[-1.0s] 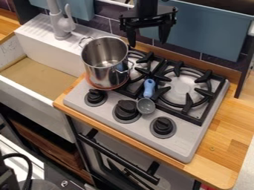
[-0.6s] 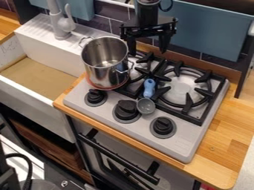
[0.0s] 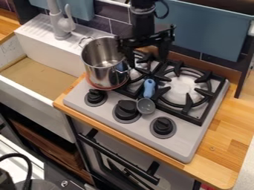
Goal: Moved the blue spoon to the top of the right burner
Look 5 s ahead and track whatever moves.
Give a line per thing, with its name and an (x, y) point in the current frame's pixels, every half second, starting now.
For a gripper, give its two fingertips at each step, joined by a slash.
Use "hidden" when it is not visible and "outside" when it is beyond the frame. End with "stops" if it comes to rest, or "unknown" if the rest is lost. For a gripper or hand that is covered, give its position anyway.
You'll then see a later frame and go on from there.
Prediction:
blue-handled spoon with grey bowl: (147, 97) (147, 97) (147, 97) (147, 97) (147, 97) (147, 97) (147, 97) (147, 97) (149, 96) (151, 94) (153, 93)
black robot gripper: (132, 68)/(163, 62) (134, 86)/(167, 80) (129, 103)/(160, 94) (126, 110)/(153, 95) (128, 113)/(151, 95) (127, 117)/(149, 100) (129, 120)/(148, 101) (131, 118)/(148, 101) (137, 114)/(151, 101) (144, 110)/(155, 99) (152, 106)/(159, 98)

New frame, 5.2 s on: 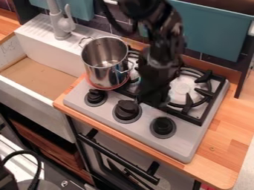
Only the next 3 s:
blue-handled spoon with grey bowl: (154, 92) (163, 72) (171, 57) (175, 57) (179, 57) (185, 62) (184, 67)
black robot gripper: (155, 104)/(161, 98) (164, 86)/(170, 80) (173, 71)/(178, 65) (178, 72)/(183, 65) (182, 72)/(187, 66) (188, 78)/(193, 71) (182, 84)/(194, 73)

